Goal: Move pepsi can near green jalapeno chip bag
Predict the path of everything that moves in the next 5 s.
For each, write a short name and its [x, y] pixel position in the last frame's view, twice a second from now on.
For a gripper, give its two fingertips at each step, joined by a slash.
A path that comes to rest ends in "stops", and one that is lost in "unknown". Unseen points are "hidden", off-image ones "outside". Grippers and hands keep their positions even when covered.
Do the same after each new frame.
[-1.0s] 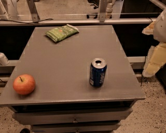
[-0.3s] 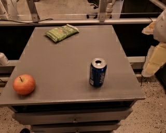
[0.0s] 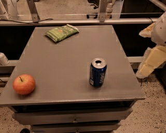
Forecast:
blue pepsi can: [98, 72] [98, 72] [98, 72] [98, 72] [98, 72] [98, 66] [102, 60] [108, 49] [110, 46] [104, 40] [98, 32]
robot gripper: [139, 76]/[140, 34] [123, 79]/[129, 43] [106, 84]/[115, 52] [97, 85]/[107, 57] [90, 83]/[100, 62] [91, 75]/[99, 62] [96, 68]/[103, 55] [102, 57]/[110, 45] [104, 53]/[112, 41] [98, 46]/[106, 36] [92, 38]/[100, 29]

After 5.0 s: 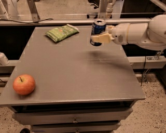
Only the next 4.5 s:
blue pepsi can: [98, 32] [90, 30] [82, 31] [77, 31] [74, 30] stops
robot gripper: [92, 38]/[100, 29] [85, 35]/[91, 27] [78, 35]/[84, 28] [73, 35]/[79, 28] [70, 34]/[75, 27] [69, 34]/[75, 27] [69, 35]/[76, 27] [70, 37]/[80, 26] [74, 38]/[88, 25] [79, 38]/[93, 24]

